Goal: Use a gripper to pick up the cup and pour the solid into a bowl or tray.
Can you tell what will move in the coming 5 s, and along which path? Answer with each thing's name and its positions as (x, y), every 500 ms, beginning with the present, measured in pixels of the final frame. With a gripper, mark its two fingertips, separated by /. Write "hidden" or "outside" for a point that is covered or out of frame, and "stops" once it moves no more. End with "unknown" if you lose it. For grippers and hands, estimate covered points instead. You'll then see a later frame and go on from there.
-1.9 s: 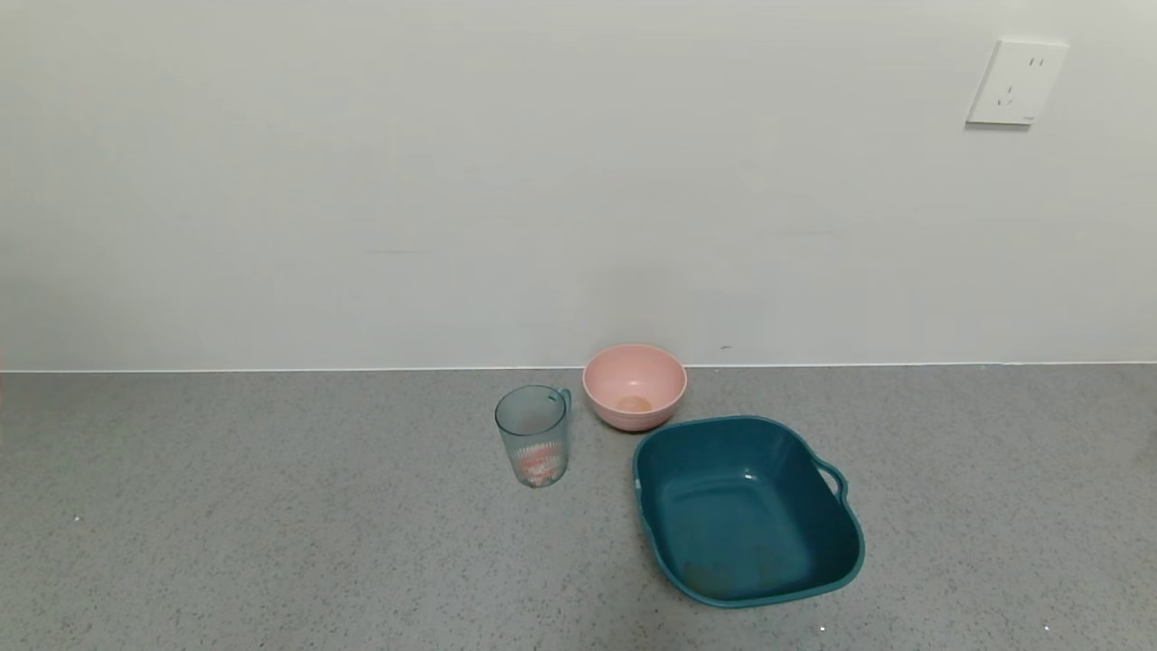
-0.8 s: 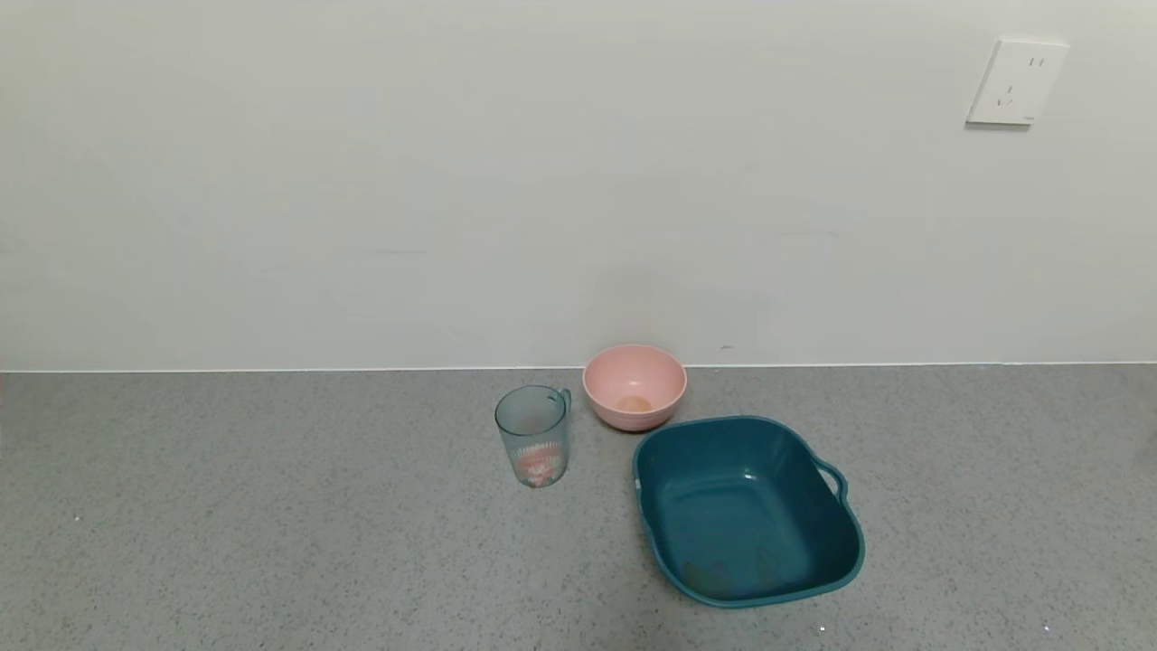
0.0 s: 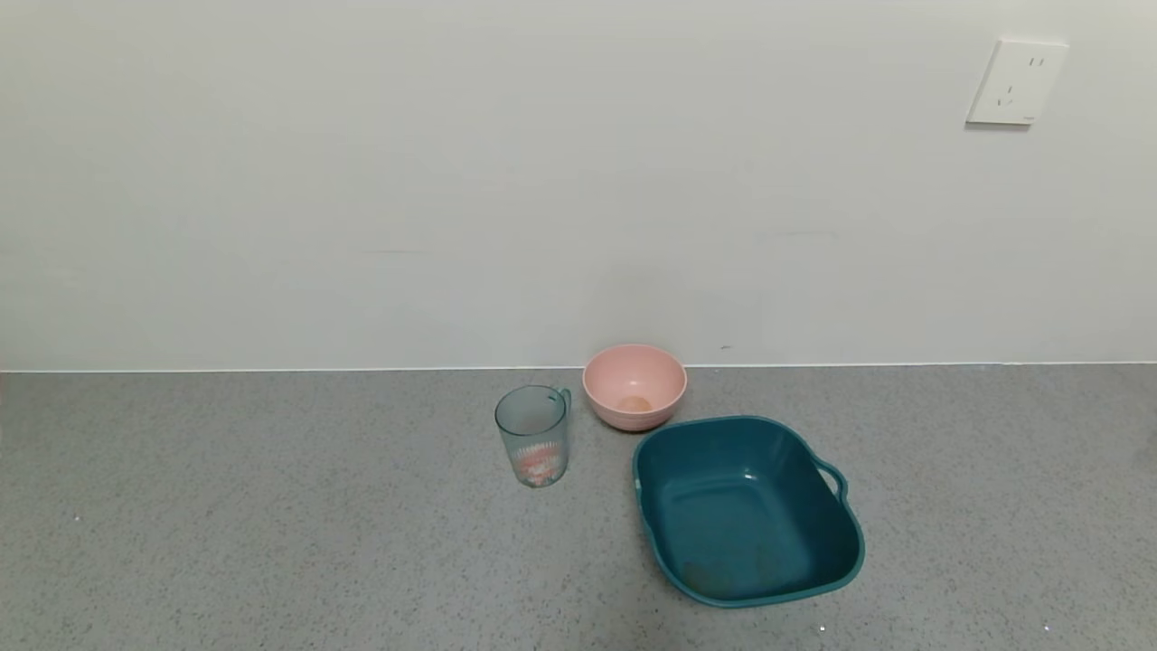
clear blue ribbed cup: (535, 436) (535, 436) (535, 436) (535, 436) (535, 436) (535, 436) (535, 436) (535, 434) (534, 429) (530, 420) (534, 379)
robot's left gripper: outside outside/(117, 610) (217, 411)/(327, 446) (378, 416)/(474, 444) (451, 453)/(537, 476) (482, 475)/(561, 498) (491, 445)/(564, 463) (492, 419)/(562, 434) (504, 416)/(560, 428) (501, 413)/(556, 424) (489, 362)/(546, 383)

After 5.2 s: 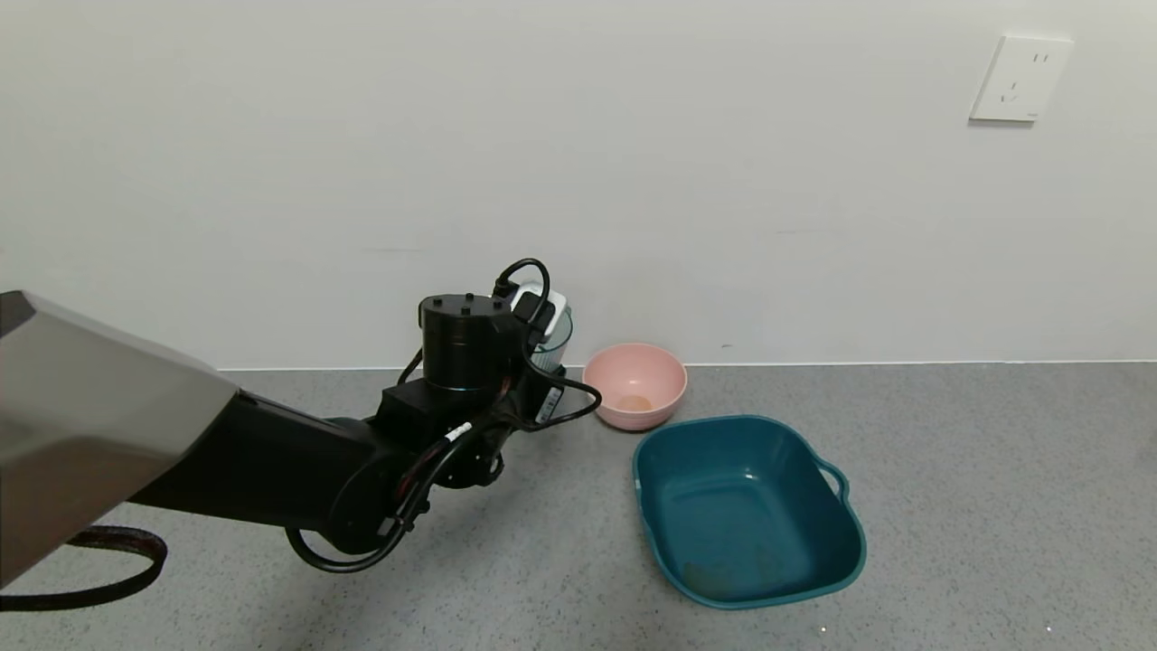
clear blue ribbed cup: (537, 356) (569, 337) (582, 324) (586, 314) (615, 335) (635, 348) (647, 348) (656, 350) (655, 352) (608, 347) (540, 327)
small orange and white pieces: hidden hidden hidden hidden (577, 340) (628, 401) (686, 486) (732, 554) stops
robot's left gripper: (493, 338)/(552, 365) (536, 323)/(588, 367) (550, 293)/(583, 349) (569, 271)/(585, 332) (612, 303)/(605, 360) (657, 320)/(625, 371) (673, 321)/(622, 366) (684, 321)/(621, 359) (687, 322)/(622, 359) (626, 307)/(583, 371) (541, 289)/(534, 360)

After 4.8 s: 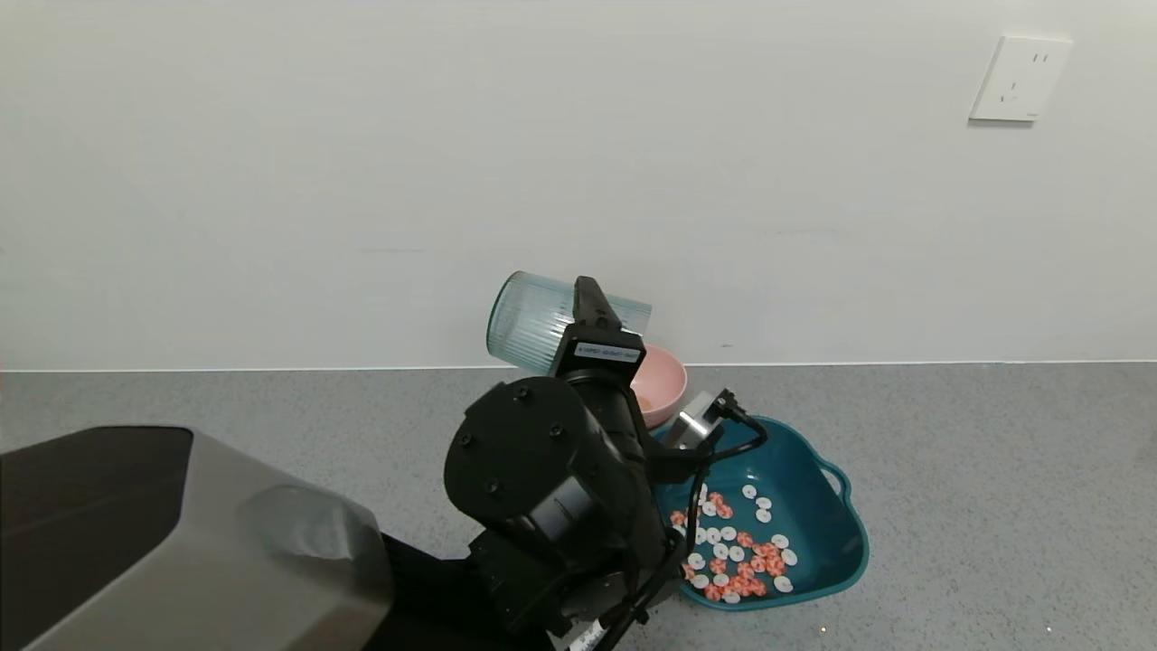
clear blue ribbed cup: (568, 331) (498, 321) (430, 303) (384, 312) (295, 358) (298, 438) (286, 509) (303, 559) (353, 545) (398, 535) (412, 545)
robot's left gripper: (577, 292)/(553, 362) (487, 280)/(509, 350) (387, 266)/(448, 327) (334, 296)/(421, 335) (233, 347)/(337, 362) (260, 435)/(352, 429) (248, 491)/(331, 492) (281, 549)/(351, 570) (328, 535)/(392, 560) (375, 515)/(433, 539) (390, 533)/(445, 558)

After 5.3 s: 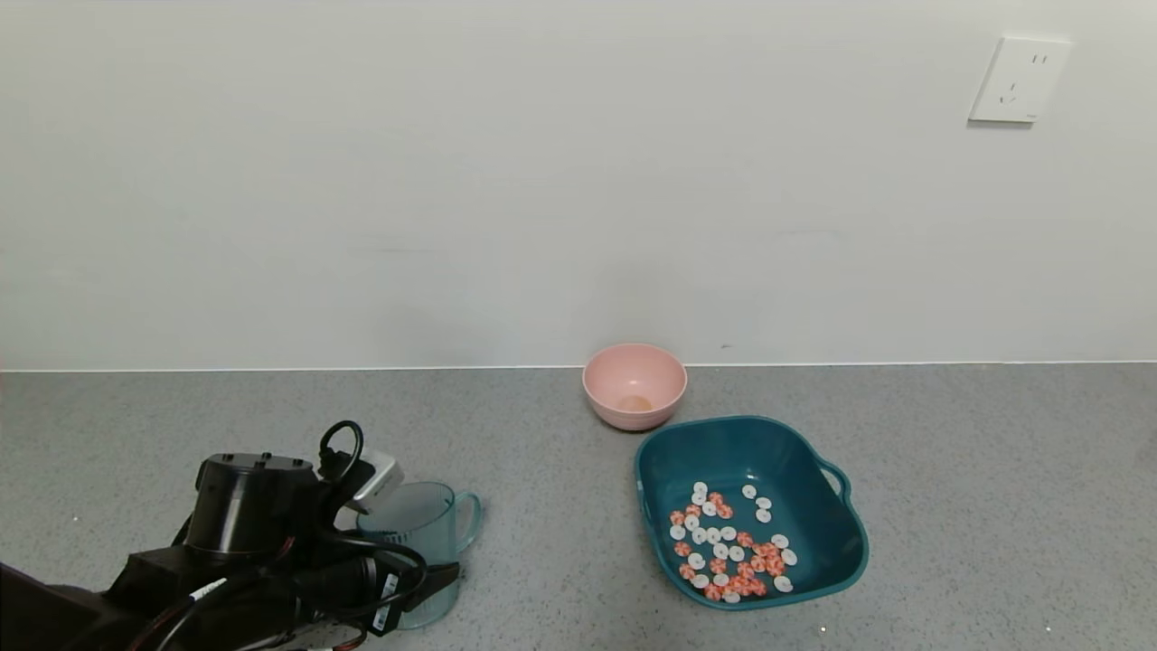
robot's left gripper: (390, 538)/(446, 563) (390, 539)/(447, 564) (385, 535)/(453, 565) (368, 539)/(441, 575) (343, 559)/(419, 604) (290, 564)/(378, 609) (164, 555)/(282, 584) (3, 575)/(162, 589) outside/(81, 625) outside outside

